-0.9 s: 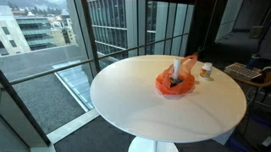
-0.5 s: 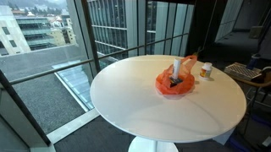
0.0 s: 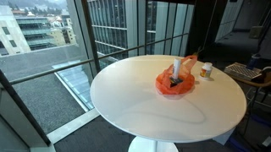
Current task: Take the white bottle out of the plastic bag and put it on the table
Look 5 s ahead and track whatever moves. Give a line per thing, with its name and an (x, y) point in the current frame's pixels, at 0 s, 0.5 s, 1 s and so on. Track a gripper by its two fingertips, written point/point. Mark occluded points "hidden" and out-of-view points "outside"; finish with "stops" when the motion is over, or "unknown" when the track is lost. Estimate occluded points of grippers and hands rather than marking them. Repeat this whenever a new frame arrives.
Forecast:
tall white bottle with blue logo: (176, 69) (176, 69) (176, 69) (176, 69) (176, 69) (176, 69) (176, 69) (176, 69) (175, 63) (178, 52) (190, 47)
gripper: (233, 3)/outside (215, 18)/(196, 17) (207, 28)/(189, 29) (205, 36)/(187, 37) (200, 50)/(183, 52) (194, 57)/(178, 59) (188, 58)/(173, 60) (184, 61)/(174, 61) (179, 51)/(174, 52) (184, 40)/(178, 40) (196, 36)/(190, 36)

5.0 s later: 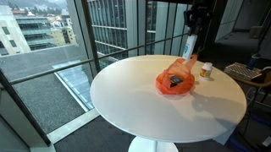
tall white bottle with blue logo: (190, 47) (205, 54) (214, 60) (218, 66) (219, 72) (220, 76) stops
gripper: (196, 36)/(190, 36) (212, 42)/(206, 42) (221, 49)/(215, 49) (225, 55)/(219, 55) (226, 62)/(220, 62) (226, 66)/(220, 66) (226, 65)/(218, 66) (231, 62)/(214, 63) (232, 57)/(215, 60) (224, 46)/(209, 50) (223, 29)/(208, 32)

